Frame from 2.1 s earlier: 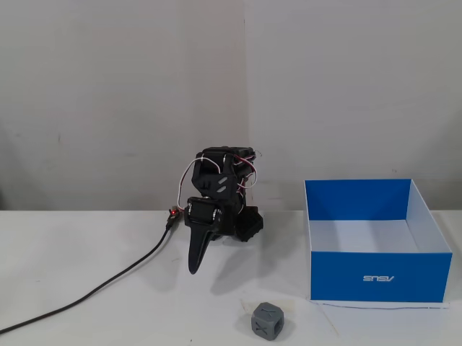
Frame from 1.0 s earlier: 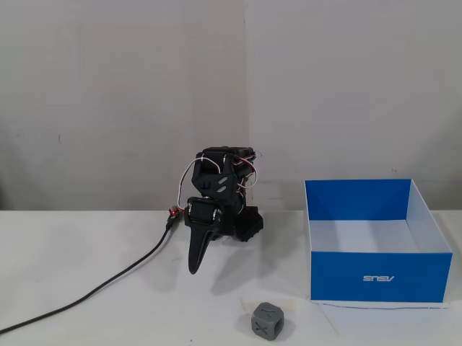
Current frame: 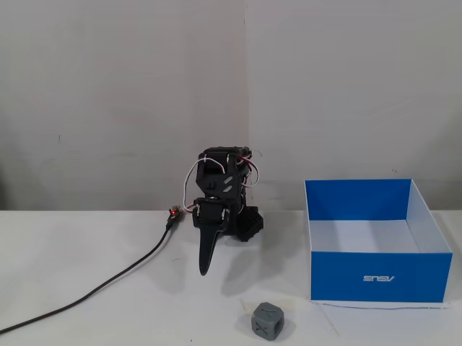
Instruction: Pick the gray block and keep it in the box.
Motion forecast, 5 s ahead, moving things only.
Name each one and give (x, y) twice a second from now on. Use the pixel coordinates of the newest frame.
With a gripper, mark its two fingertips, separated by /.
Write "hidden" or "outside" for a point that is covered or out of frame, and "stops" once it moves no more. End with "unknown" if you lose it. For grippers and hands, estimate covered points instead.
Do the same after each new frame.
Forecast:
gray block: (268, 321) (268, 321) (268, 321) (268, 321) (268, 321) (268, 321) (267, 320) (265, 319) (263, 318) (264, 315) (273, 297)
gripper: (207, 278)/(207, 278) (206, 275)/(206, 275) (211, 267)/(211, 267) (215, 264)/(215, 264) (232, 278)/(234, 279) (254, 293)/(268, 297) (256, 306)/(280, 319) (253, 316)/(276, 332) (256, 318)/(277, 333) (256, 320)/(269, 329) (267, 304)/(280, 311)

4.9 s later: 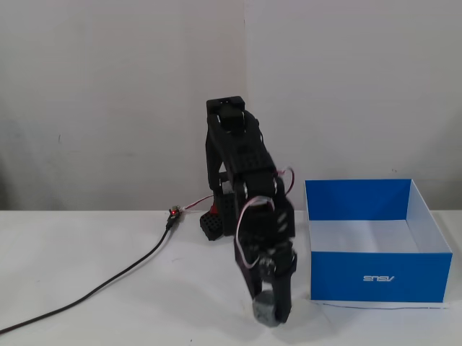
gray block: (269, 309) (298, 261) (330, 216) (363, 188) (397, 226) (404, 233) stops
gripper: (261, 312)/(274, 321) (290, 258)/(305, 261) (337, 198)/(354, 194) (349, 193)/(365, 190) (355, 213)/(384, 210) (339, 217)/(339, 217) (255, 232)/(255, 232) (193, 262)/(193, 262) (198, 280)/(198, 280) (208, 280)/(208, 280) (206, 275)/(206, 275)

